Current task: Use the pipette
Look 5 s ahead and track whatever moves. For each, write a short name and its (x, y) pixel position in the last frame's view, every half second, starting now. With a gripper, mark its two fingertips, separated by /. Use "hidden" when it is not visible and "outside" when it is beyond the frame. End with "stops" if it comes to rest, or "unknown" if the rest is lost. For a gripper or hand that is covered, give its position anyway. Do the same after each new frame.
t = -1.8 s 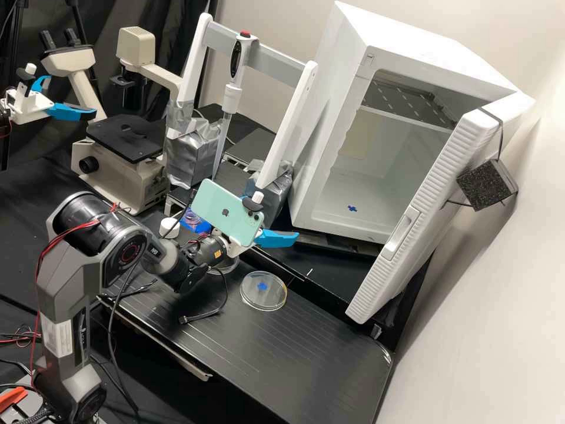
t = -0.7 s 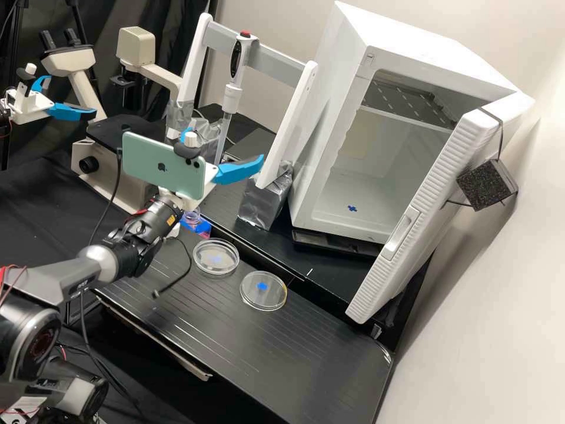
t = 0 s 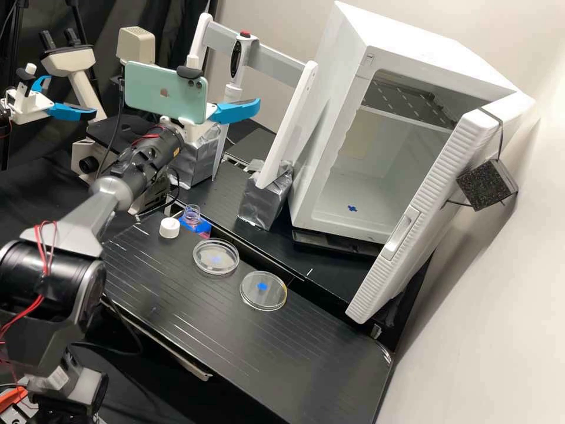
white pipette with red button: (232, 97) (232, 97) (232, 97) (232, 97) (232, 97) (232, 97) (233, 97) (230, 96) (227, 95) (236, 88) (245, 81)
robot's right gripper: (256, 104)/(190, 83) (261, 98)/(200, 82) (243, 92)/(231, 89) (246, 91)/(233, 88) (246, 91)/(233, 88) (248, 91)/(235, 88) (247, 91)/(234, 88) (242, 91)/(230, 87) (239, 89)/(226, 84) (253, 84)/(240, 79) (265, 73)/(251, 66)

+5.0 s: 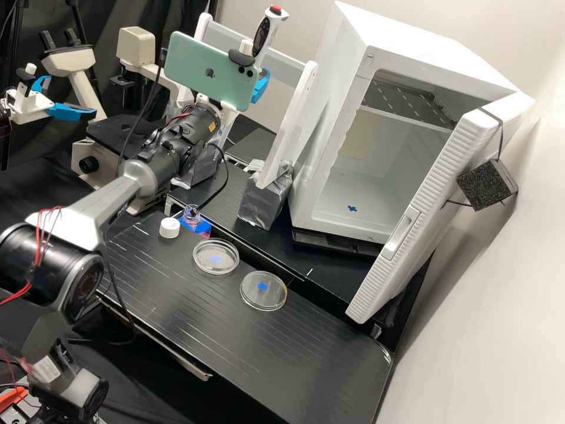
white pipette with red button: (245, 81) (231, 97) (218, 115) (206, 133) (201, 150) (196, 162) (199, 153) (201, 145) (206, 139) (219, 147) (231, 154)
robot's right gripper: (265, 73)/(251, 66) (248, 89)/(234, 83) (226, 109)/(212, 103) (222, 125)/(209, 120) (216, 148)/(203, 143) (208, 161)/(196, 157) (210, 168)/(198, 163) (212, 155)/(199, 150) (216, 123)/(202, 117) (236, 124)/(222, 118) (243, 141)/(228, 136)

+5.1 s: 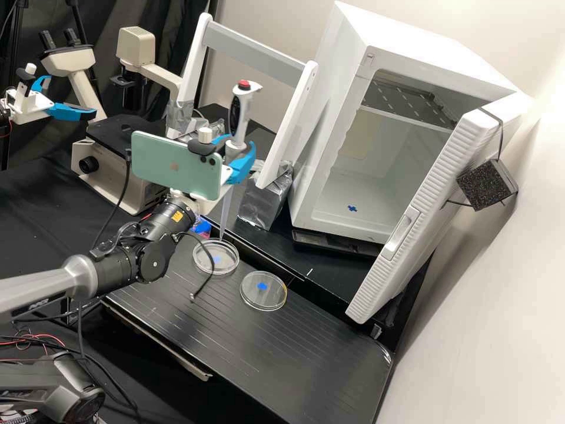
white pipette with red button: (234, 155) (234, 159) (234, 162) (233, 152) (230, 134) (228, 115) (230, 105) (233, 98) (235, 91) stops
robot's right gripper: (250, 148)/(236, 143) (255, 136)/(240, 131) (251, 157)/(237, 153) (256, 150)/(242, 146) (258, 147)/(244, 142) (254, 127)/(239, 124) (244, 71)/(229, 68) (245, 87)/(232, 85) (252, 87)/(238, 83) (251, 78)/(238, 74) (247, 90)/(233, 86)

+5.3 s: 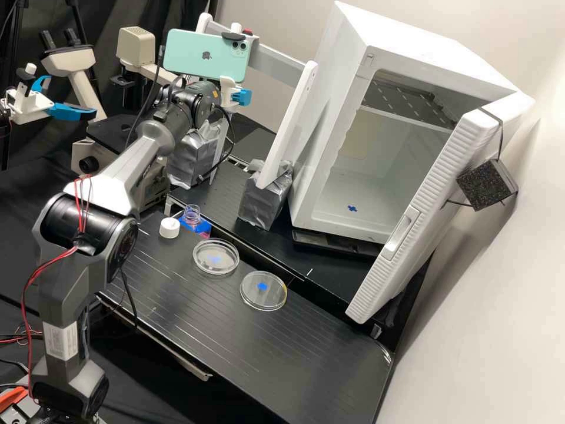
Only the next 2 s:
robot's right gripper: (271, 100)/(207, 83) (269, 99)/(204, 84) (272, 125)/(208, 101) (273, 164)/(201, 116) (250, 179)/(181, 145)

